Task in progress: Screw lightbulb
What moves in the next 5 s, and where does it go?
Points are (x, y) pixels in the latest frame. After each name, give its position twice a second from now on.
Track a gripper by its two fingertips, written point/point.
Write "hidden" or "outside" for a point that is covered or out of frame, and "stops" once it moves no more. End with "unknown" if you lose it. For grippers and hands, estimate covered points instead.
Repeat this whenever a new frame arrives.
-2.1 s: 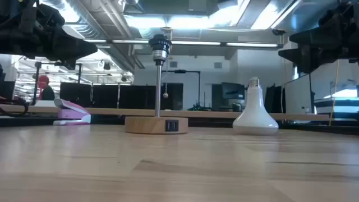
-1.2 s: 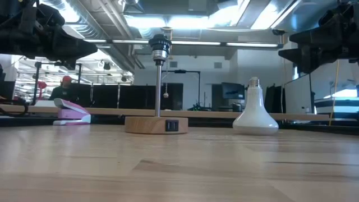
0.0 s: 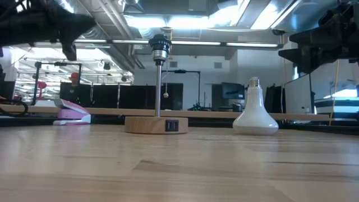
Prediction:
robot's left gripper: (97, 21)/(96, 18) outside outside outside outside (265, 30)/(278, 20) outside (251, 22)/(264, 12) (251, 79)/(268, 76) (246, 105)/(263, 105) (251, 109)/(266, 110)
robot's right gripper: (289, 43)/(279, 57) (287, 21)/(278, 40) (288, 18)/(279, 40) (289, 15)/(279, 41) (293, 15)/(280, 42) (290, 35)/(280, 57) (281, 73)/(276, 82) (277, 83)/(273, 89) stops

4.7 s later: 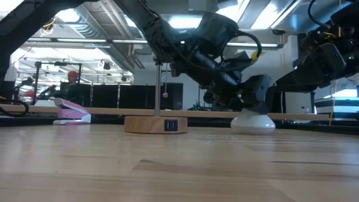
white light bulb: (253, 109) (254, 106) (252, 83) (246, 31) (248, 30) (248, 28) (245, 13) (239, 9) (237, 8) hidden hidden
robot's left gripper: (249, 111)/(266, 112) (254, 107)/(264, 109) (263, 56)/(271, 60) (254, 19)/(253, 31) (256, 18)/(253, 31) (256, 17)/(253, 31) (255, 1)/(253, 15) outside/(254, 14) outside outside outside
robot's right gripper: (276, 85)/(274, 90) (276, 85)/(274, 90) (282, 40)/(273, 56) (278, 11)/(278, 43) (253, 1)/(254, 34) (247, 12)/(248, 27) (251, 4)/(251, 17) (251, 6)/(251, 18) outside outside outside

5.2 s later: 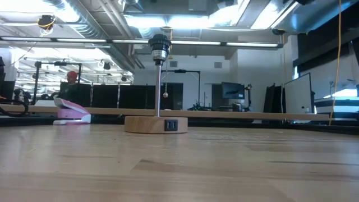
robot's right gripper: outside outside outside outside outside outside outside (174, 72)/(177, 75) (171, 98)/(172, 99) (163, 92)/(165, 93) (178, 61)/(178, 67)

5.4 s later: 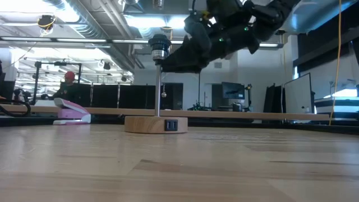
white light bulb: (158, 2) (158, 2) (159, 2) (161, 4) (161, 5) (166, 8) (168, 9) (169, 6) (171, 1) hidden (170, 2)
lamp with round wooden base: (157, 89) (157, 89) (157, 89) (158, 86) (163, 77) (163, 78) (163, 76) (162, 70) (161, 61) (167, 60) (173, 65)
robot's left gripper: outside outside outside (166, 2)/outside (165, 7)/(172, 3) (168, 14)/(175, 12) (169, 22)/(176, 20) (173, 14)/(178, 10) (180, 4)/outside (182, 0)/outside (173, 2)/outside
robot's right gripper: (162, 67)/(165, 72) (157, 56)/(162, 64) (152, 62)/(157, 66) (154, 61)/(158, 63) (160, 52)/(165, 55) (160, 53)/(165, 56) (159, 53)/(164, 56) (160, 43)/(164, 47) (162, 19)/(161, 27) (164, 10)/(161, 19) (164, 34)/(167, 39)

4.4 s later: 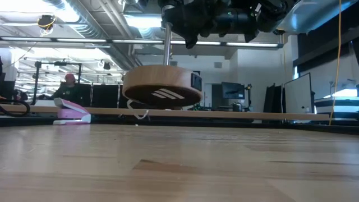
white light bulb: hidden (170, 2) (169, 3) (166, 5) (163, 6) (164, 7) (167, 6) (170, 3) hidden (172, 8) (172, 8)
lamp with round wooden base: (165, 59) (173, 64) (175, 68) (173, 76) (166, 76) (168, 76) (165, 71) (161, 62) (156, 64) (141, 77) (135, 82)
robot's left gripper: outside (172, 4)/outside (177, 0)/outside (173, 1)/outside (168, 12)/(173, 7) (168, 23)/(173, 18) (172, 18)/(177, 13) (182, 3)/outside outside (179, 20)/(179, 14) (178, 20)/(178, 14)
robot's right gripper: (165, 7)/(161, 17) (163, 33)/(167, 39) (163, 34)/(165, 38) (164, 55)/(168, 58) (159, 50)/(164, 54) (160, 49)/(165, 53) (160, 44)/(164, 48) (163, 18)/(162, 26) (174, 5)/(168, 15) (165, 44)/(166, 46) (169, 54)/(170, 56)

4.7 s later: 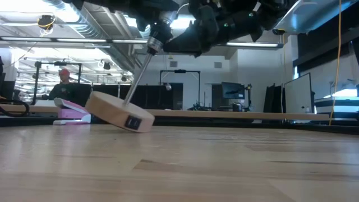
white light bulb: (172, 8) (172, 8) (172, 8) (170, 8) (171, 8) (170, 7) (165, 7) (162, 9) (162, 10) (165, 10) (167, 9)
lamp with round wooden base: (135, 82) (135, 82) (136, 82) (139, 82) (143, 82) (153, 80) (177, 78) (180, 87) (179, 84) (179, 80) (178, 77)
robot's left gripper: (178, 23)/(178, 17) (178, 18)/(178, 12) (177, 19)/(179, 13) (177, 20)/(178, 14) (176, 19)/(179, 14) (176, 18)/(178, 13) (169, 18)/(172, 13) (168, 15)/(172, 10) (167, 22)/(172, 17) (168, 16)/(174, 11) (173, 25)/(179, 21)
robot's right gripper: (164, 48)/(164, 49) (181, 55)/(182, 57) (182, 67)/(179, 72) (153, 72)/(157, 79) (147, 49)/(151, 57) (147, 47)/(150, 52) (161, 52)/(165, 55) (162, 61)/(166, 63) (164, 59)/(170, 61) (163, 55)/(169, 57) (163, 54)/(168, 56)

